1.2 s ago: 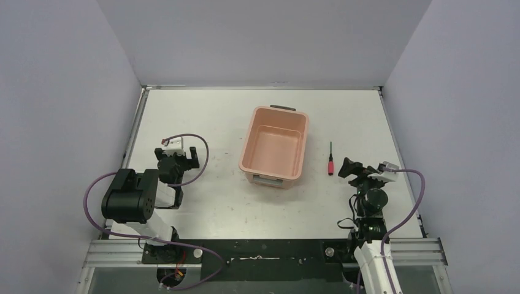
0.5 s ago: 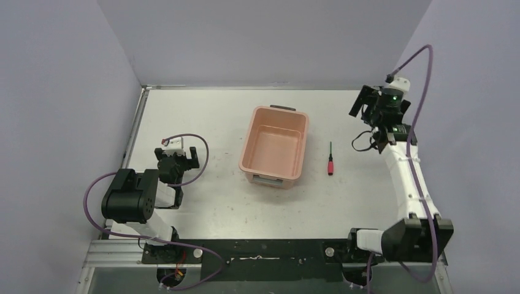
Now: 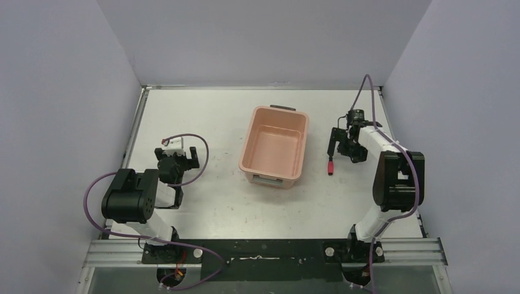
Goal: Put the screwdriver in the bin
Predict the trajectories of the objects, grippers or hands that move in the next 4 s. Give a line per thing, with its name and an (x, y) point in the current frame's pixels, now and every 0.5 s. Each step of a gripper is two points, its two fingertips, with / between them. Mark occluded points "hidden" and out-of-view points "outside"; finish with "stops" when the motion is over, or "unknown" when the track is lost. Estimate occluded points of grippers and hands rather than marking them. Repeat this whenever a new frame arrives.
red-handled screwdriver: (331, 160) (332, 162) (347, 122) (308, 138) (274, 158) stops
right gripper: (330, 154)/(357, 161) (329, 162)/(336, 162) (343, 122)/(351, 123) (305, 139)/(312, 139) (271, 160)/(278, 160) (272, 150)/(293, 148) (281, 127)/(322, 125) (310, 153)/(349, 160) (335, 176)/(371, 189)

